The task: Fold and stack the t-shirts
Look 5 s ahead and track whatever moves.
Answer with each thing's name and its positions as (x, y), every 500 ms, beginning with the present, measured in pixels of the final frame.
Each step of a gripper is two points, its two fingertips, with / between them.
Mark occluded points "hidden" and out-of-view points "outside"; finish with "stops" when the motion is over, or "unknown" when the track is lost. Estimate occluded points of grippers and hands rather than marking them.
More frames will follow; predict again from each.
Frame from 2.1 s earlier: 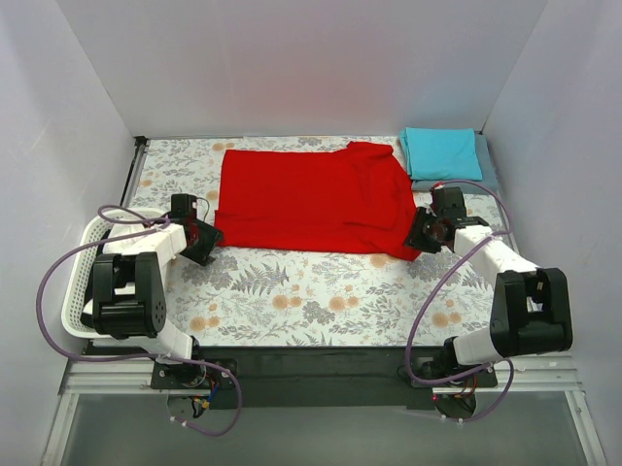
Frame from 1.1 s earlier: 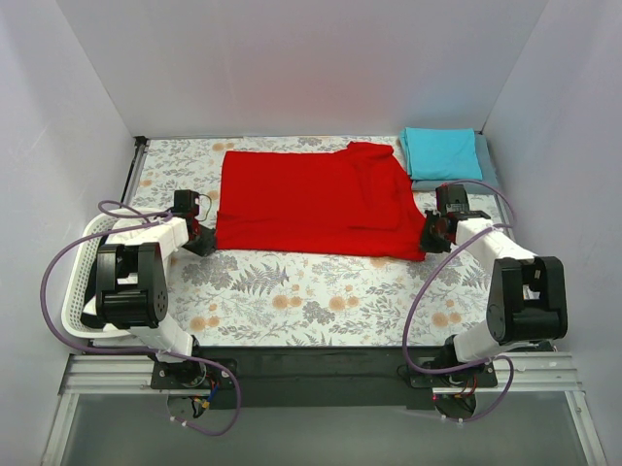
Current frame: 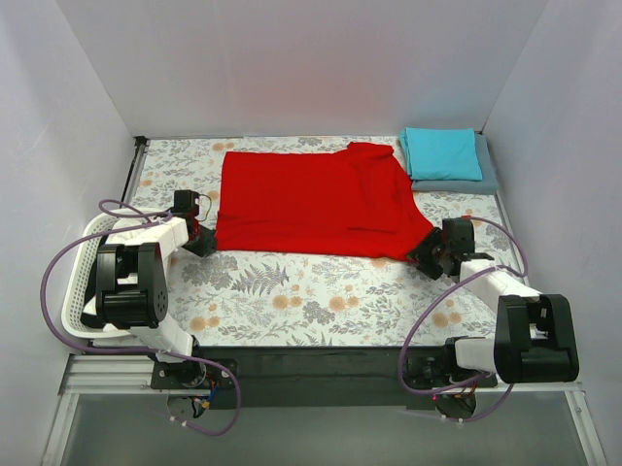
red t-shirt: (321, 202) (321, 202) (321, 215) (320, 228) stops
robot's left gripper: (212, 250)/(213, 249) (212, 251)/(213, 249) (208, 261)/(209, 259) (206, 283)/(208, 278) (212, 243)/(221, 228) (229, 248)/(239, 235) (232, 249)/(242, 237) (232, 250)/(242, 238) (232, 249)/(243, 237) (232, 249)/(242, 238) (223, 253)/(233, 240)
robot's right gripper: (408, 255)/(418, 265) (420, 255)/(420, 255) (430, 253)/(430, 253) (420, 277)/(435, 286) (410, 244)/(426, 251) (396, 253)/(408, 257) (394, 258)/(403, 261) (393, 258)/(393, 258) (378, 233)/(378, 233) (367, 228)/(367, 228) (359, 228)/(360, 228)

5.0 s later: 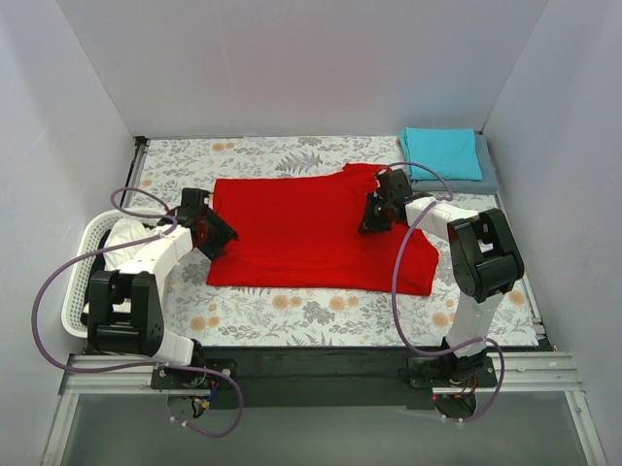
robot's left gripper: (225, 252)/(235, 239) (215, 247)/(222, 237) (219, 251)/(221, 247) (217, 247)/(218, 245) (213, 251)/(214, 249) (214, 249)/(215, 247) (215, 250)/(216, 248) (215, 249)/(216, 247) (215, 251)/(216, 249) (213, 251)/(214, 249) (208, 250)/(209, 248)
robot's right gripper: (360, 229)/(360, 229) (359, 227)/(360, 227) (358, 226)/(358, 226) (366, 211)/(366, 211) (368, 210)/(371, 210) (349, 221)/(356, 221) (350, 221)/(357, 221) (353, 222)/(353, 222) (361, 212)/(361, 212) (367, 205)/(367, 205) (369, 204)/(369, 204)

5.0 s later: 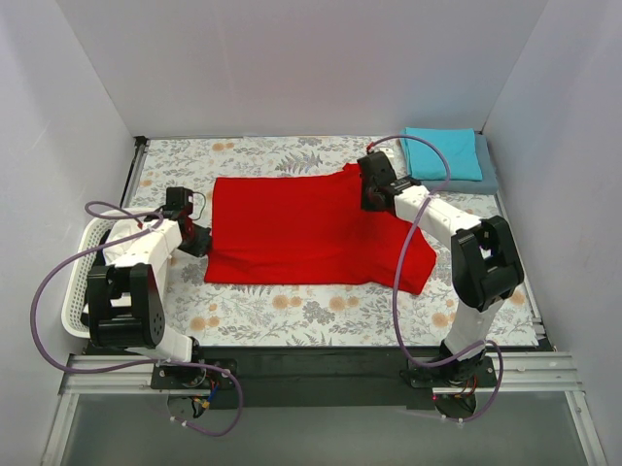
robot's left gripper: (208, 250)/(210, 248) (210, 251)/(211, 249) (199, 253)/(209, 230) (209, 267)/(213, 259) (212, 274)/(215, 267) (213, 275)/(215, 270) stops
robot's right gripper: (370, 204)/(370, 204) (367, 207)/(367, 207) (357, 206)/(377, 205) (387, 240)/(409, 243) (401, 263)/(420, 268) (406, 268)/(407, 268) (410, 245)/(415, 247) (404, 270)/(413, 273) (410, 255)/(410, 255) (412, 256)/(412, 256) (407, 246)/(412, 247)

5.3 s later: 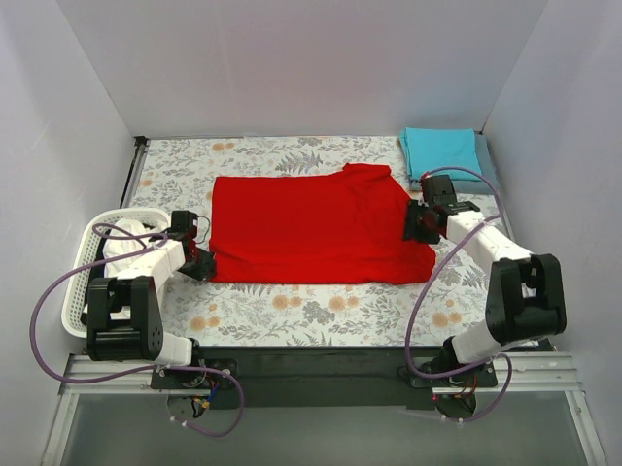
red t-shirt: (319, 227) (319, 227) (319, 227) (319, 228) (318, 230) (317, 240) (317, 257) (317, 262) stops
robot's left gripper: (213, 275)/(214, 273) (213, 275)/(214, 273) (213, 276)/(214, 273) (209, 283)/(211, 280) (239, 260)/(242, 256) (235, 278)/(237, 274) (227, 295)/(229, 291) (215, 203)/(219, 197) (213, 211)/(217, 206) (209, 214)/(215, 206) (208, 215)/(211, 211)
robot's right gripper: (404, 238)/(417, 240) (406, 264)/(407, 264) (414, 274)/(416, 275) (409, 264)/(416, 267) (395, 245)/(405, 248) (390, 262)/(404, 267) (392, 289)/(408, 297) (380, 180)/(399, 184) (370, 178)/(388, 180) (368, 181)/(386, 183) (367, 188)/(385, 190)

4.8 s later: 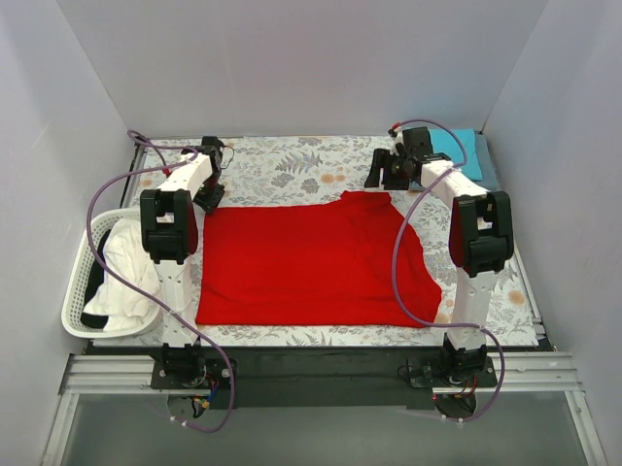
red t-shirt: (317, 262) (317, 262) (317, 262) (319, 259) (321, 252) (322, 253) (322, 264) (322, 268) (322, 271) stops
robot's left gripper: (208, 215)/(212, 209) (209, 214)/(211, 212) (212, 212)/(214, 211) (216, 208)/(217, 206) (214, 200)/(216, 199) (216, 207)/(217, 205) (214, 218)/(216, 216) (211, 225)/(212, 223) (211, 238)/(212, 236) (209, 253)/(215, 245) (212, 242)/(219, 232)
robot's right gripper: (366, 185)/(384, 187) (367, 192)/(385, 194) (367, 195)/(370, 196) (378, 183)/(378, 183) (383, 178)/(383, 178) (393, 189)/(393, 189) (398, 218)/(398, 218) (401, 224)/(401, 224) (403, 241)/(403, 241) (396, 259)/(407, 261) (387, 242)/(405, 244)

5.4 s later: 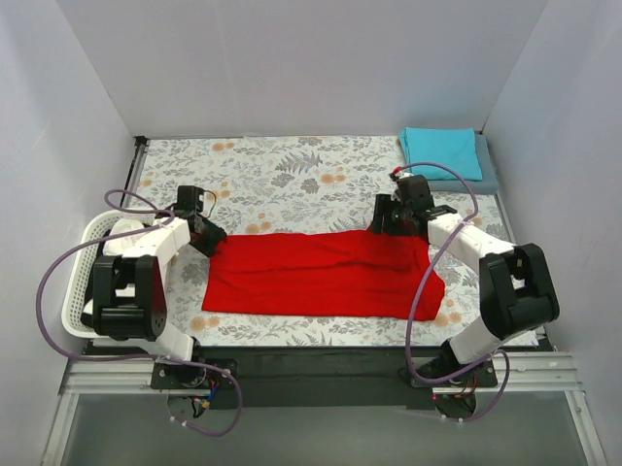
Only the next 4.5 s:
red t-shirt: (323, 275) (323, 273) (323, 273) (323, 273) (323, 273) (323, 273) (323, 273) (323, 272) (322, 270) (320, 262)
robot's left gripper: (218, 250)/(224, 242) (219, 246)/(224, 239) (216, 247)/(221, 238) (206, 253)/(212, 242) (209, 262)/(215, 252) (212, 246)/(213, 244) (212, 243)/(213, 241) (212, 242)/(214, 240) (214, 215)/(215, 213) (214, 202)/(215, 200)
robot's right gripper: (371, 228)/(388, 229) (365, 227)/(383, 226) (374, 227)/(377, 227) (374, 224)/(376, 224) (373, 224)/(375, 224) (358, 229)/(368, 228) (340, 250)/(356, 246) (352, 253)/(353, 252) (352, 234)/(352, 234) (353, 209)/(353, 209)

